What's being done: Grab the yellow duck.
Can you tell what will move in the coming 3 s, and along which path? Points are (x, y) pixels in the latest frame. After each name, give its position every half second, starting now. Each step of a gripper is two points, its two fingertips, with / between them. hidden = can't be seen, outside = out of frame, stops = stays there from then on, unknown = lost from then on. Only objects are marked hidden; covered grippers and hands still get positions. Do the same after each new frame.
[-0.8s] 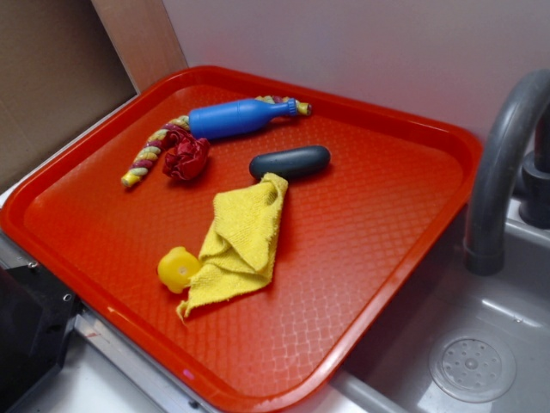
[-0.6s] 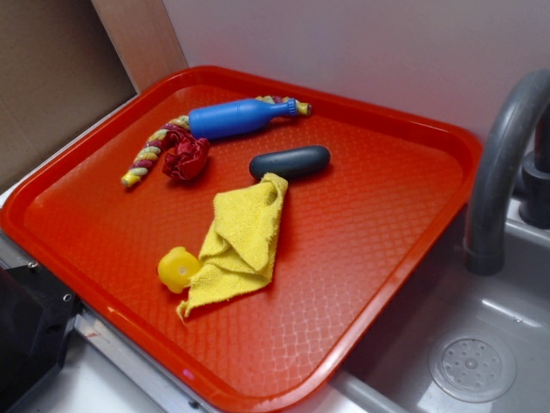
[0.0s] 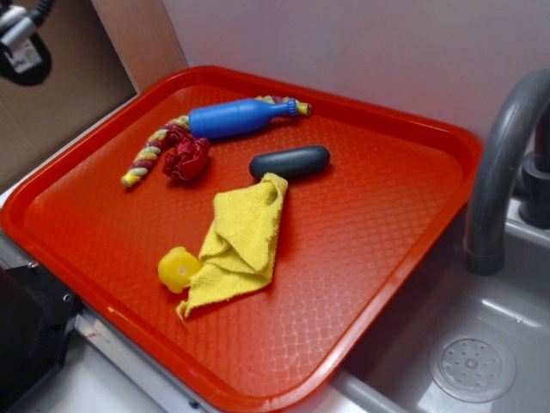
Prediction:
yellow rubber duck: (180, 269) (179, 269) (179, 269) (178, 269) (188, 270) (196, 271) (189, 272)
robot's right gripper: (3, 50)/(39, 59) (91, 142)/(135, 164) (130, 207)/(176, 239) (156, 240)/(200, 272) (196, 267)/(226, 299) (206, 269)/(227, 293) (180, 241)/(199, 264)

